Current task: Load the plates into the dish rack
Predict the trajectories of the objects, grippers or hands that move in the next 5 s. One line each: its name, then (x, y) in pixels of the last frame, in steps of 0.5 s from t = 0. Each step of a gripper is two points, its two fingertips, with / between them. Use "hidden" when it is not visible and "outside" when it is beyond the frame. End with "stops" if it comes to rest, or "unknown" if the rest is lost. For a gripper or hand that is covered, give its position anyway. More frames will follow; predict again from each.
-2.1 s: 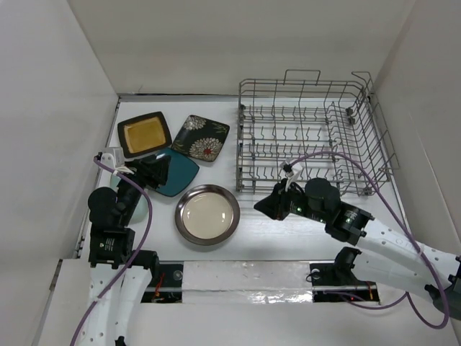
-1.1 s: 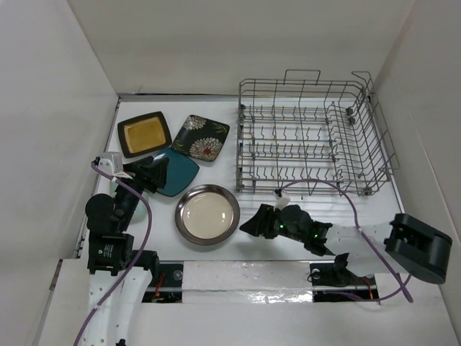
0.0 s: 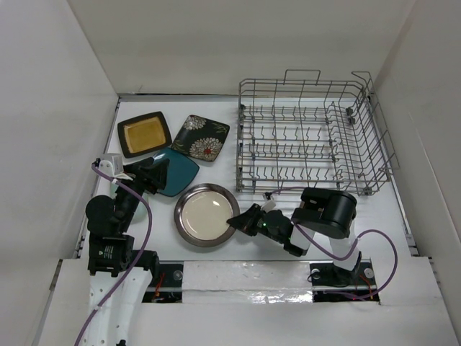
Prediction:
round cream plate with metallic rim: (207, 215) (208, 224) (222, 207) (288, 140) (340, 91) (333, 98) (333, 88) (332, 95) (326, 107) stops
robot's right gripper: (227, 220)/(228, 221) (233, 232)/(234, 232) (246, 199)/(247, 199) (336, 110)/(338, 111) (365, 80)/(367, 80) (347, 89)/(349, 89) (353, 69)/(356, 68) (351, 78)/(353, 78) (342, 91)/(344, 90) (334, 89)/(341, 88) (327, 93)/(342, 93)

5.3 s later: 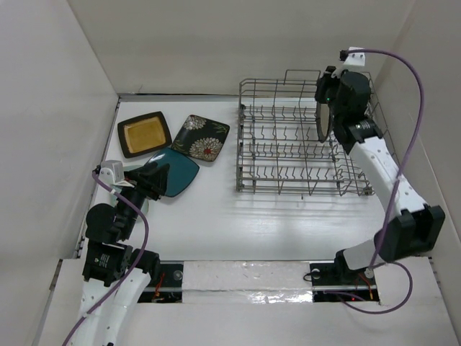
dark teal square plate: (172, 172) (172, 172) (172, 172) (172, 172) (172, 172) (173, 172) (173, 172) (173, 172) (173, 172) (170, 179) (167, 186)
robot's left gripper: (158, 160)/(166, 161) (149, 159)/(149, 159) (142, 160)/(149, 158) (140, 161)/(148, 159) (138, 162)/(145, 161) (135, 162)/(143, 161) (135, 163)/(142, 161) (135, 163)/(143, 162) (135, 164)/(142, 162) stops
robot's right gripper: (317, 80)/(321, 80) (197, 179)/(197, 179) (175, 195)/(186, 199) (167, 183)/(175, 191) (167, 195)/(174, 201) (168, 196)/(175, 204) (171, 189)/(175, 197) (174, 189)/(177, 195) (177, 187)/(177, 188) (182, 195)/(183, 196) (175, 203)/(176, 203)

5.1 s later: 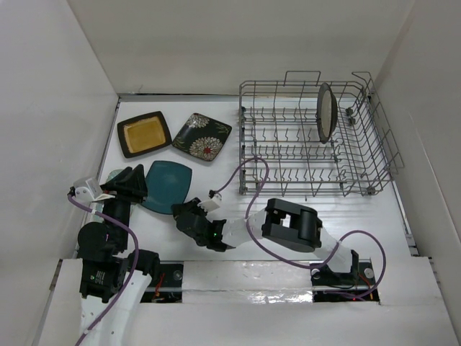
dark teal square plate: (166, 187) (168, 162) (216, 117) (325, 97) (320, 97) (317, 102) (316, 112) (314, 123) (318, 121) stops
robot's left gripper: (131, 164)/(139, 162) (129, 163)/(136, 162) (130, 162)/(139, 161) (152, 169)/(160, 170) (154, 169)/(162, 170) (154, 170)/(162, 170) (155, 170)/(163, 170) (155, 170)/(163, 170) (155, 170)/(164, 170) (154, 169)/(160, 169) (140, 170)/(140, 170)
robot's right gripper: (175, 202)/(176, 203) (177, 181)/(179, 182) (243, 123)/(245, 123) (344, 94)/(345, 95) (332, 87)/(334, 87) (328, 76)/(330, 75) (326, 91)/(327, 90) (325, 106)/(326, 105) (325, 113)/(334, 114) (304, 100)/(306, 100) (171, 174)/(175, 173)

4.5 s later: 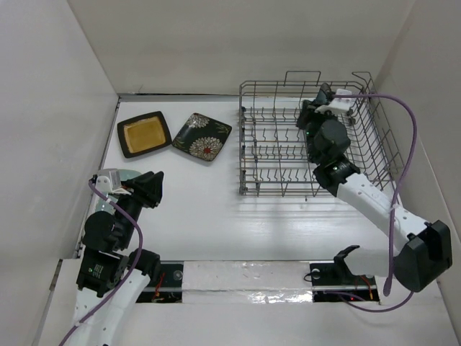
pale green rectangular plate: (117, 197) (117, 197) (117, 197) (119, 197) (122, 197) (124, 196) (127, 194) (134, 176) (171, 134) (269, 86) (320, 86)
robot's left gripper: (154, 169)/(160, 169) (140, 170)/(140, 170) (135, 170)/(139, 169) (133, 170)/(137, 169) (129, 172)/(133, 171) (129, 172)/(133, 171) (128, 173)/(133, 171) (126, 173)/(131, 172) (127, 171)/(133, 170) (132, 170)/(138, 169) (134, 170)/(140, 169)
robot's right gripper: (304, 100)/(305, 100) (171, 174)/(174, 173) (141, 186)/(152, 185) (136, 182)/(146, 186) (136, 185)/(139, 187) (142, 186)/(143, 187) (144, 181)/(146, 181) (153, 168)/(154, 168) (193, 124)/(195, 124) (288, 80)/(290, 81) (342, 72)/(343, 73)

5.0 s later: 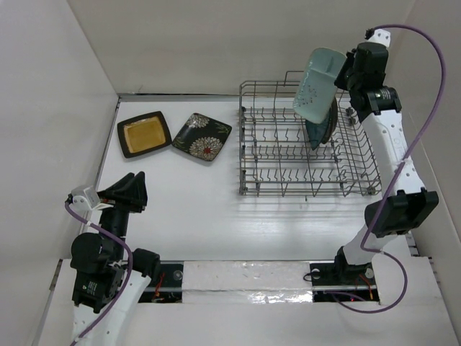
pale green rectangular plate: (320, 86) (319, 103) (314, 112) (309, 117) (311, 115) (314, 115) (312, 116) (310, 116) (309, 116) (307, 118) (305, 120)
robot's left gripper: (134, 170)/(140, 169) (134, 170)/(141, 169) (132, 171)/(139, 171) (132, 173)/(139, 173) (132, 174)/(139, 173) (132, 174)/(139, 173) (133, 173)/(140, 173) (136, 171)/(143, 170) (137, 171)/(144, 171) (138, 171)/(145, 170) (142, 168)/(150, 167)
robot's right gripper: (342, 72)/(343, 73) (337, 85)/(338, 86) (336, 90)/(338, 90) (323, 93)/(325, 93) (324, 92)/(325, 92) (328, 91)/(329, 91) (318, 95)/(319, 95) (324, 95)/(325, 95) (324, 94)/(325, 94) (319, 94)/(320, 94) (302, 90)/(311, 89)

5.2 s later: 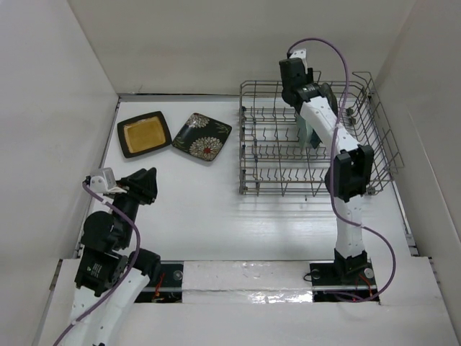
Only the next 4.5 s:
black floral square plate: (202, 137) (202, 137) (202, 137) (202, 137) (204, 134) (206, 140) (200, 161) (199, 161) (197, 160) (205, 159)
robot's left gripper: (147, 166)/(153, 166) (173, 157)/(173, 157) (190, 160)/(194, 156) (193, 164)/(200, 155) (200, 156)/(203, 151) (202, 155)/(202, 155) (187, 178)/(187, 177) (171, 181)/(171, 180) (177, 178)/(177, 178) (184, 174)/(184, 174)
robot's right gripper: (298, 92)/(312, 91) (278, 117)/(278, 117) (256, 165)/(258, 164) (254, 170)/(259, 167) (253, 174)/(258, 170) (253, 174)/(257, 170) (245, 178)/(254, 172) (219, 173)/(234, 163) (220, 143)/(238, 134) (214, 157)/(223, 148)

